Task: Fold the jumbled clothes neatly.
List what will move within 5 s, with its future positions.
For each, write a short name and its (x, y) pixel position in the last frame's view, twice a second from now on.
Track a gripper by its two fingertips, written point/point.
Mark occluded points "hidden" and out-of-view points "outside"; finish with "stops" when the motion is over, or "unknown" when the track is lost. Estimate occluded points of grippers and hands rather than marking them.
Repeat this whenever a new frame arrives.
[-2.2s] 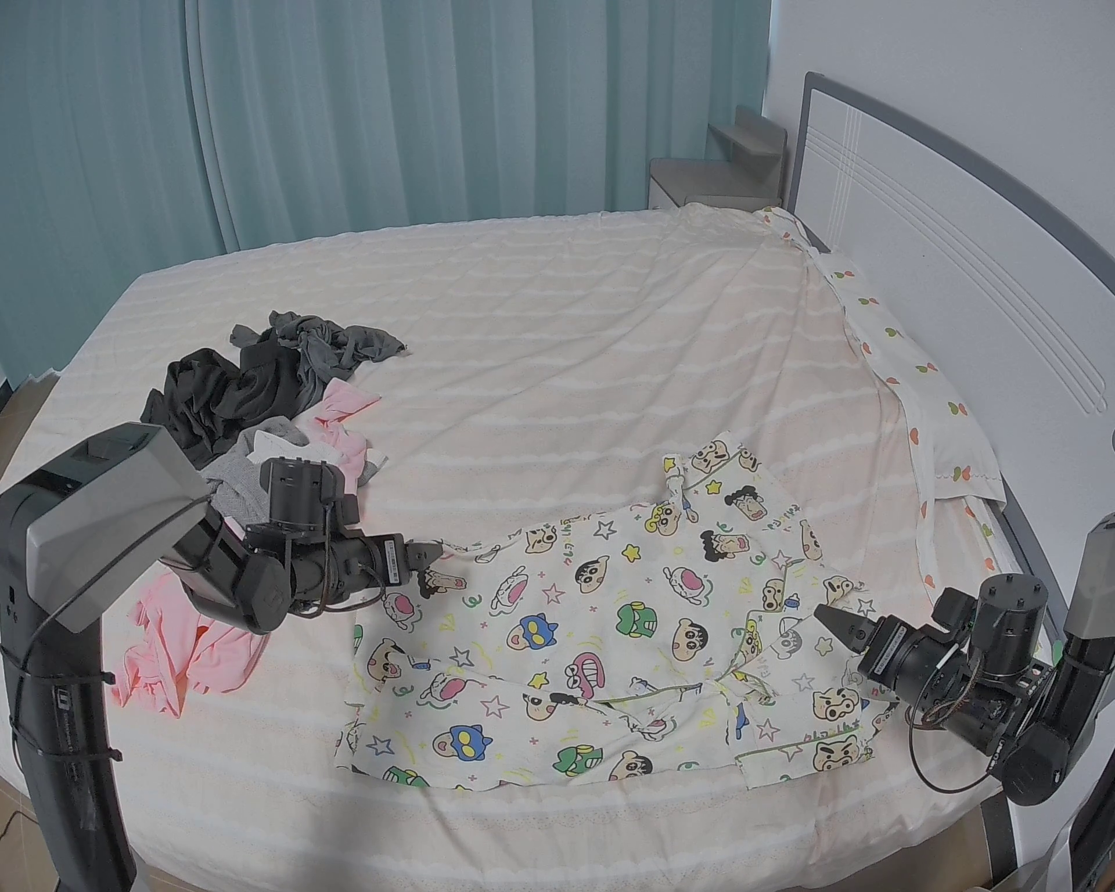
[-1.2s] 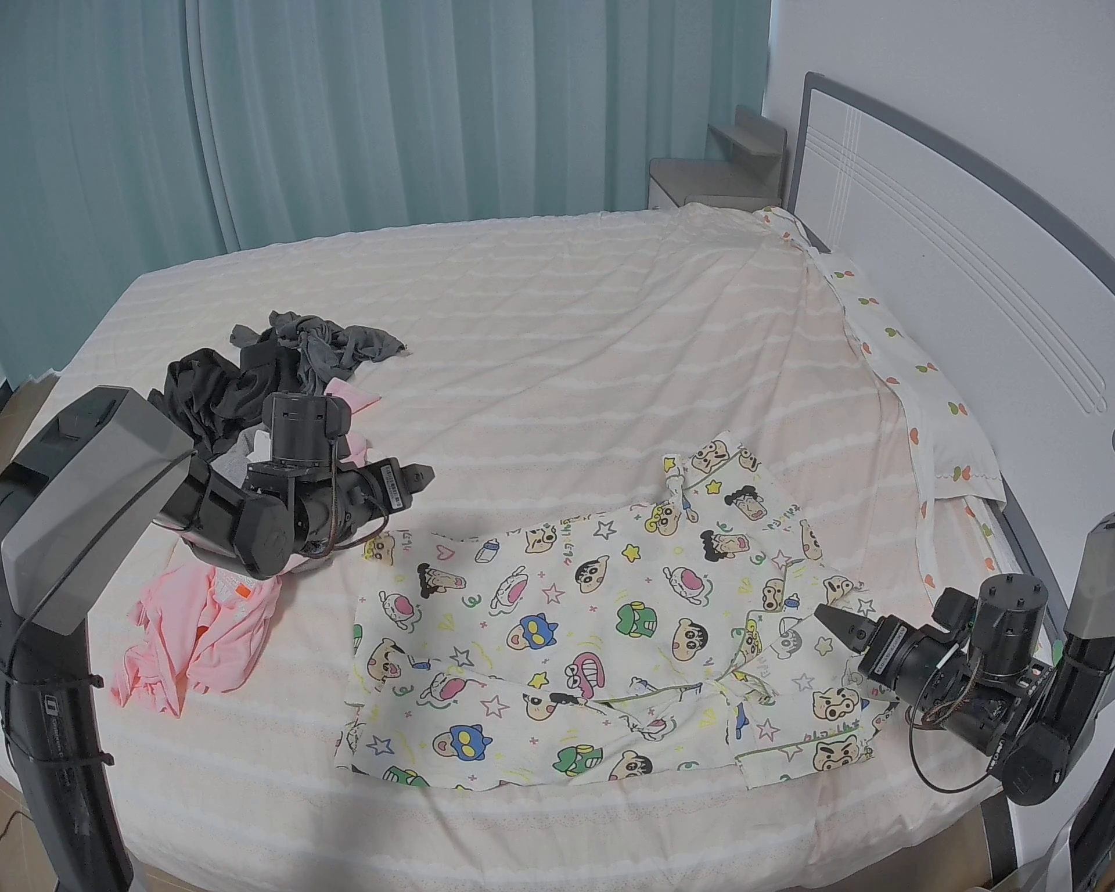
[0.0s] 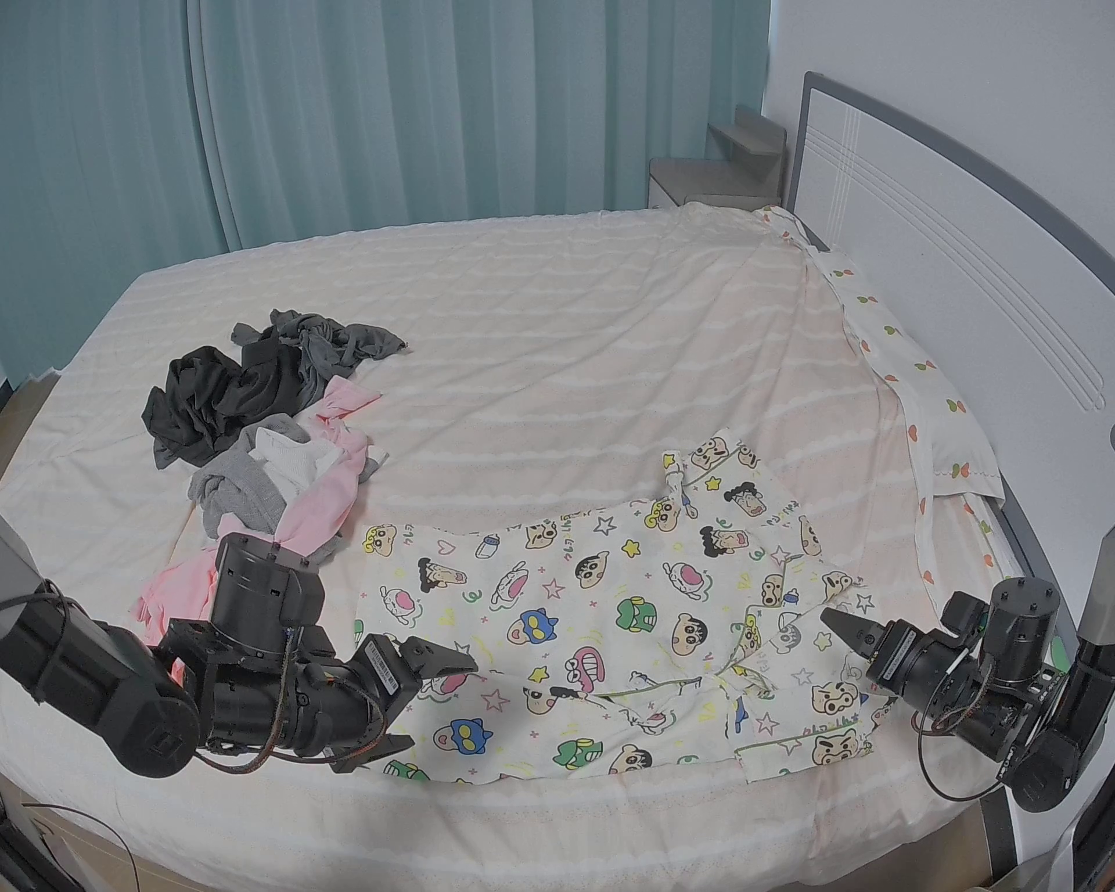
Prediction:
white cartoon-print pajama shirt: (620, 636) (620, 580) (620, 571) (620, 571) (620, 571) (619, 571) (617, 573) (615, 576) (615, 582) (613, 594) (611, 604)
robot's left gripper: (413, 741)/(471, 667) (394, 742)/(448, 672) (388, 720)/(438, 656) (379, 700)/(429, 639) (395, 668)/(398, 664) (383, 670)/(386, 667) (371, 681)/(373, 679) (370, 682)/(373, 679) (371, 685)/(373, 683) (363, 708)/(366, 706) (361, 722)/(366, 717)
robot's right gripper: (828, 606)/(878, 636) (821, 617)/(872, 645) (817, 620)/(868, 647) (812, 617)/(853, 654) (798, 658)/(844, 694) (786, 677)/(837, 711) (780, 650)/(830, 687) (791, 642)/(823, 668) (814, 650)/(817, 653) (829, 675)/(832, 677) (824, 686)/(830, 690)

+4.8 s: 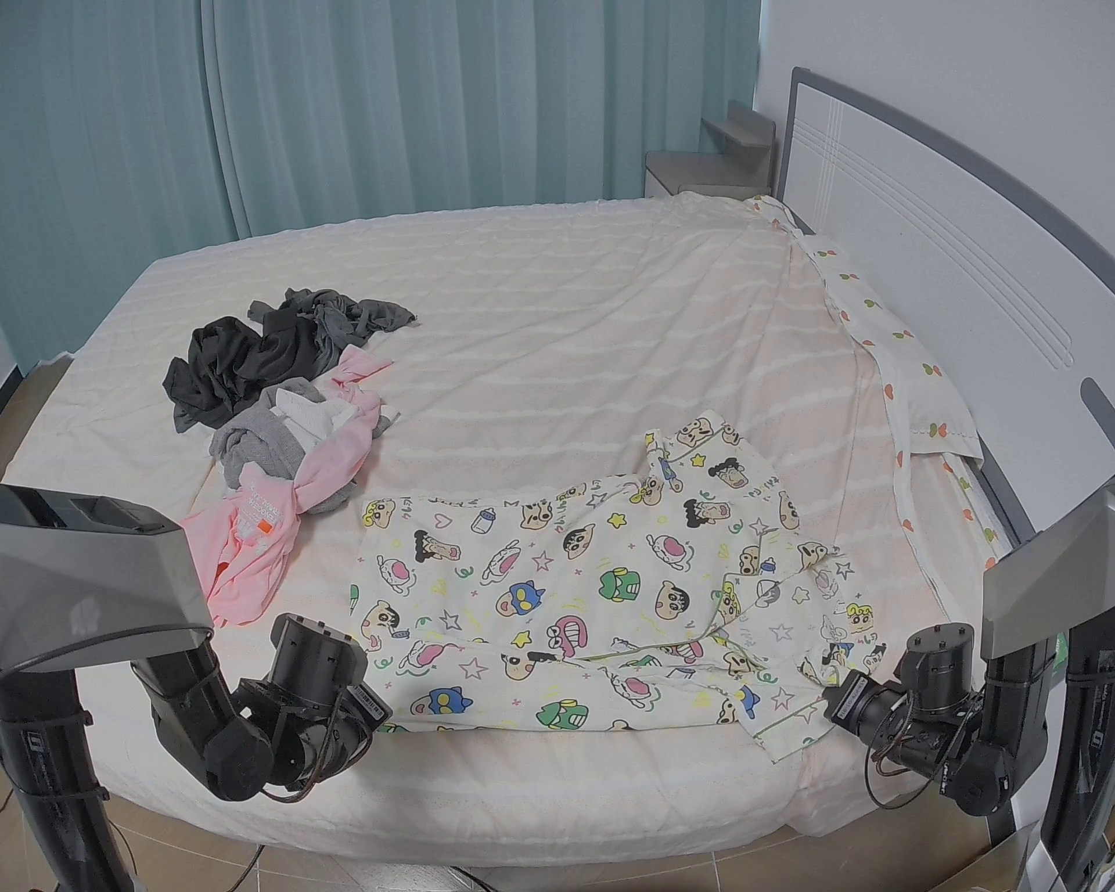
white cartoon-print pajama shirt: (611, 603) (610, 606) (610, 606) (611, 630) (612, 654) stops
robot's left gripper: (363, 719)/(365, 717) (335, 747)/(388, 694) (332, 693)/(387, 628) (338, 639)/(392, 569) (345, 609)/(405, 545) (341, 554)/(413, 515) (342, 569)/(412, 557) (345, 588)/(413, 578) (390, 576)/(404, 573) (387, 546)/(391, 546) (376, 528)/(379, 526)
robot's right gripper: (827, 685)/(831, 687) (806, 674)/(856, 709) (862, 614)/(908, 658) (885, 582)/(930, 627) (889, 567)/(933, 613) (878, 559)/(921, 605) (856, 583)/(903, 624) (852, 586)/(900, 626) (848, 574)/(896, 613) (810, 510)/(865, 540) (753, 479)/(810, 494)

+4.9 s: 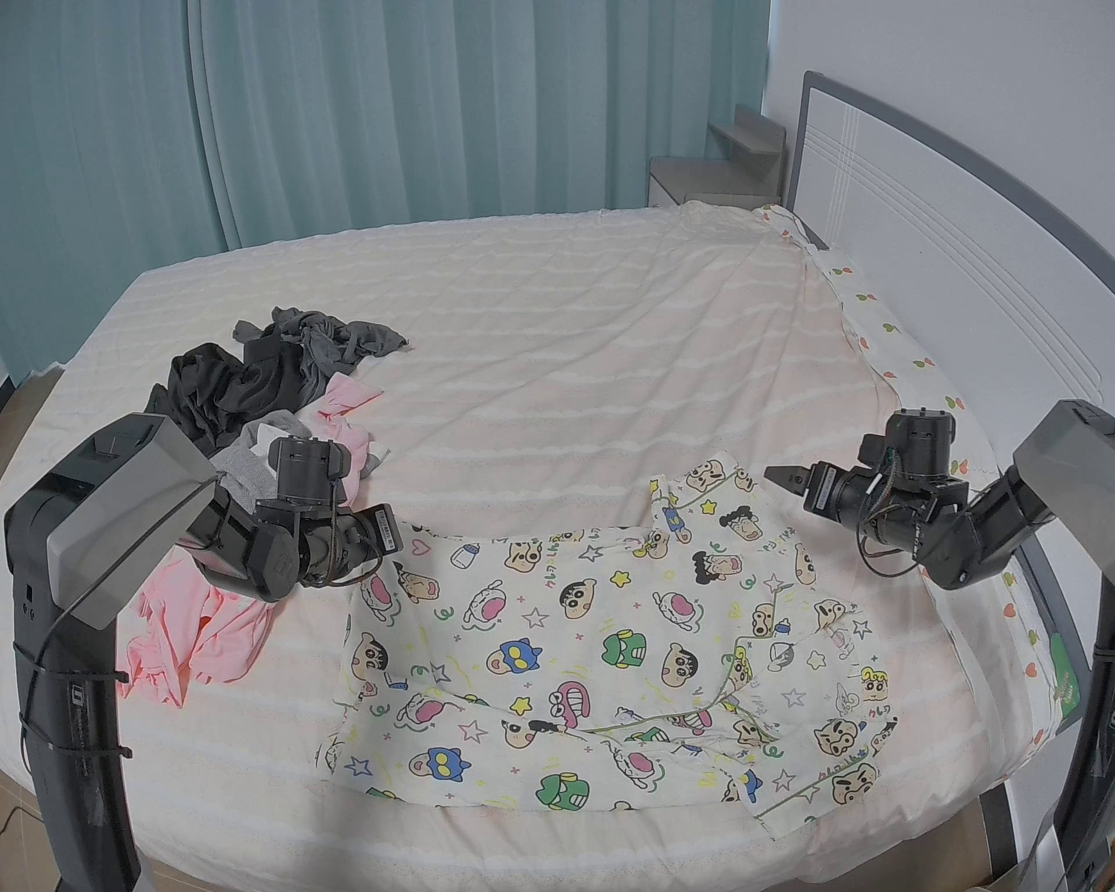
white cartoon-print pajama shirt: (610, 662) (610, 662) (610, 662) (610, 662) (610, 662) (610, 662) (610, 661) (610, 660) (610, 661) (609, 673) (609, 693)
robot's left gripper: (377, 529)/(381, 528) (376, 529)/(379, 528) (377, 529)/(381, 527) (378, 527)/(381, 526) (374, 518)/(378, 517) (375, 518)/(379, 517) (376, 520)/(380, 519) (377, 514)/(381, 513) (371, 497)/(375, 496) (365, 532)/(369, 531) (361, 570)/(365, 570)
robot's right gripper: (762, 469)/(818, 489) (735, 504)/(791, 511) (725, 515)/(776, 519) (762, 509)/(765, 509) (770, 506)/(773, 507) (734, 499)/(781, 512) (714, 517)/(744, 524) (752, 510)/(754, 510) (765, 504)/(767, 505) (783, 545)/(785, 545) (797, 611)/(799, 611)

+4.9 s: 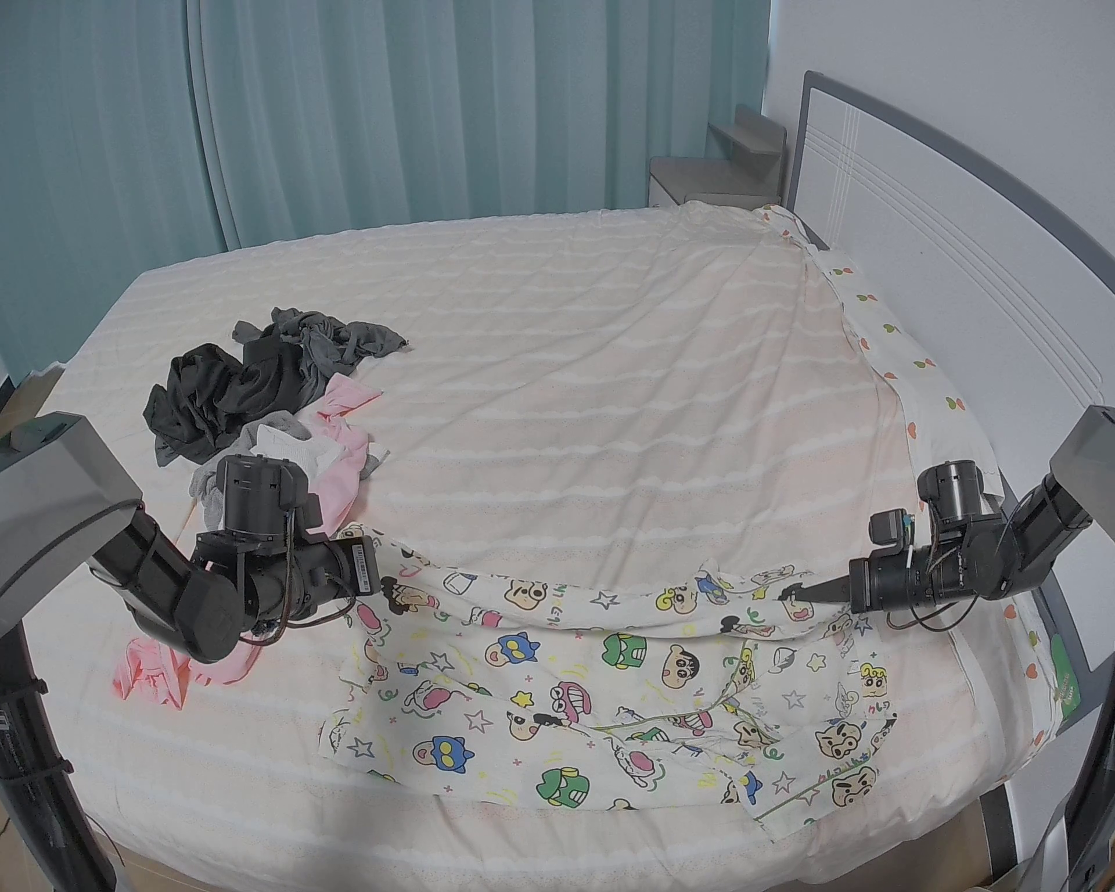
white cartoon-print pajama shirt: (608, 690) (611, 706) (613, 713) stops
robot's left gripper: (362, 559)/(366, 558) (366, 620)/(370, 620) (367, 654)/(371, 654) (369, 667)/(373, 667) (337, 673)/(411, 674) (309, 643)/(382, 634) (286, 617)/(343, 580) (344, 673)/(366, 603) (350, 716)/(368, 656) (353, 735)/(374, 676) (353, 736)/(374, 677)
robot's right gripper: (796, 597)/(797, 596) (797, 637)/(799, 636) (804, 666)/(806, 666) (804, 686)/(805, 685) (792, 704)/(820, 691) (831, 669)/(867, 660) (889, 578)/(921, 588) (784, 564)/(833, 581) (676, 611)/(735, 621) (664, 670)/(724, 675) (687, 654)/(746, 661)

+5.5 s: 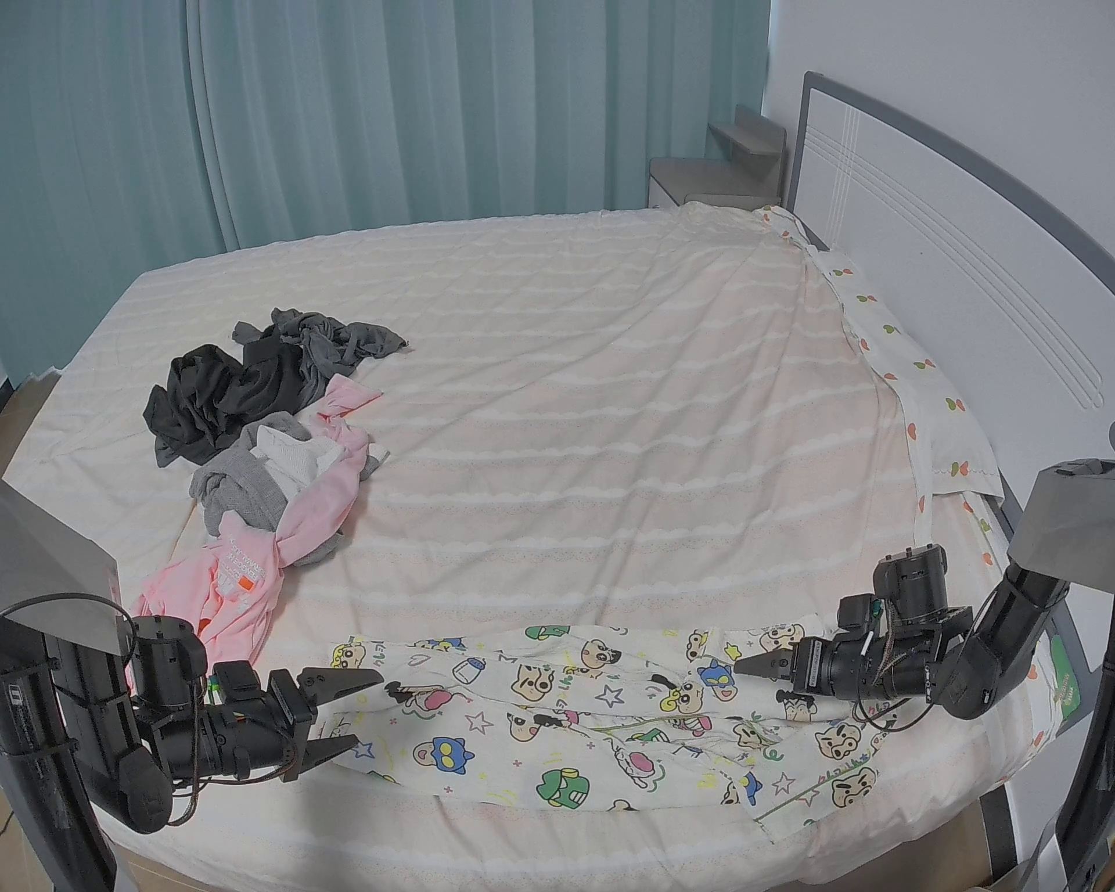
robot's left gripper: (353, 736)/(374, 677) (348, 726)/(369, 667) (329, 751)/(365, 688) (312, 677)/(344, 597) (316, 687)/(357, 612) (343, 700)/(392, 634) (356, 679)/(367, 666) (357, 649)/(359, 646) (352, 587)/(354, 584) (367, 570)/(370, 568) (352, 640)/(355, 638)
robot's right gripper: (736, 664)/(792, 675) (772, 611)/(821, 635) (875, 558)/(911, 600) (891, 548)/(920, 592) stops

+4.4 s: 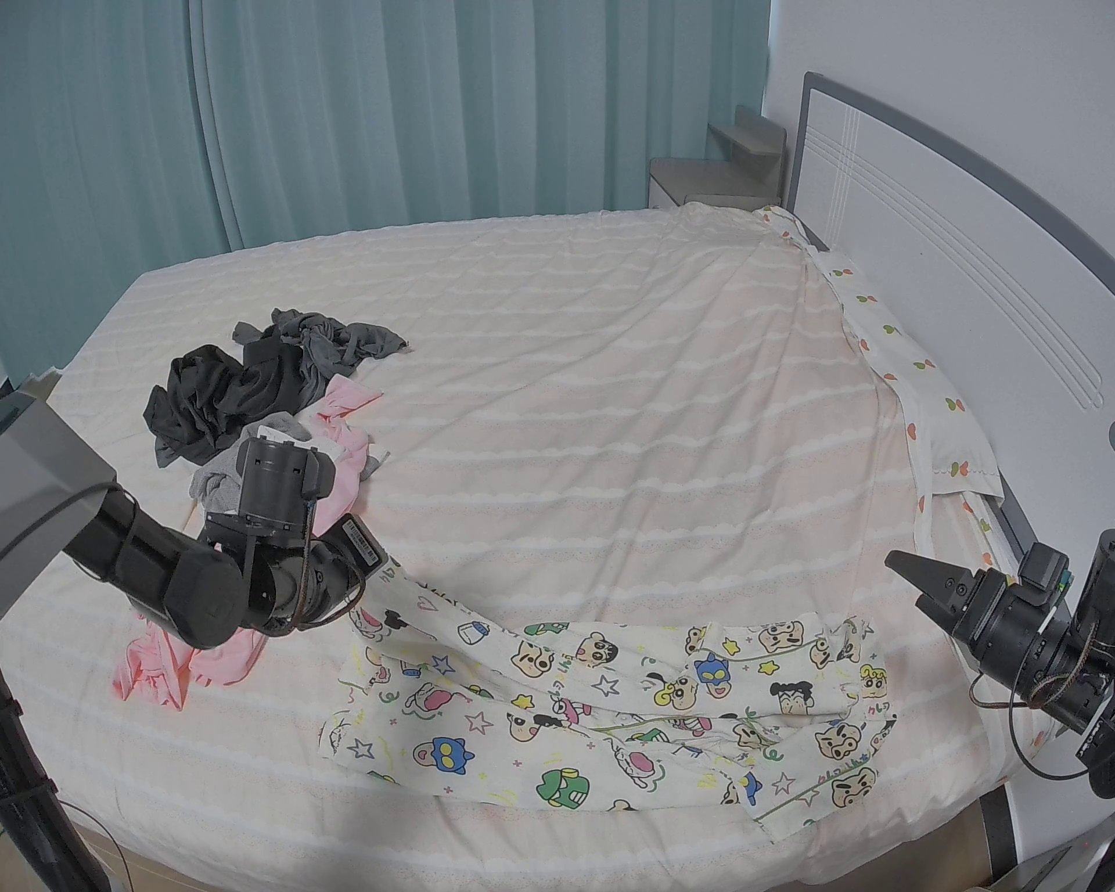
robot's left gripper: (363, 566)/(366, 563) (358, 623)/(361, 622) (343, 644)/(346, 642) (341, 687)/(344, 686) (301, 693)/(370, 668) (276, 656)/(342, 632) (275, 644)/(338, 619) (290, 637)/(353, 630) (316, 661)/(377, 661) (342, 675)/(400, 675) (364, 684)/(380, 684)
robot's right gripper: (895, 549)/(922, 591) (895, 549)/(922, 592) (894, 552)/(921, 595) (894, 553)/(921, 596) (895, 552)/(922, 595) (894, 557)/(923, 596) (893, 560)/(922, 599) (890, 565)/(921, 603) (884, 573)/(917, 608) (879, 584)/(913, 615) (877, 586)/(912, 617)

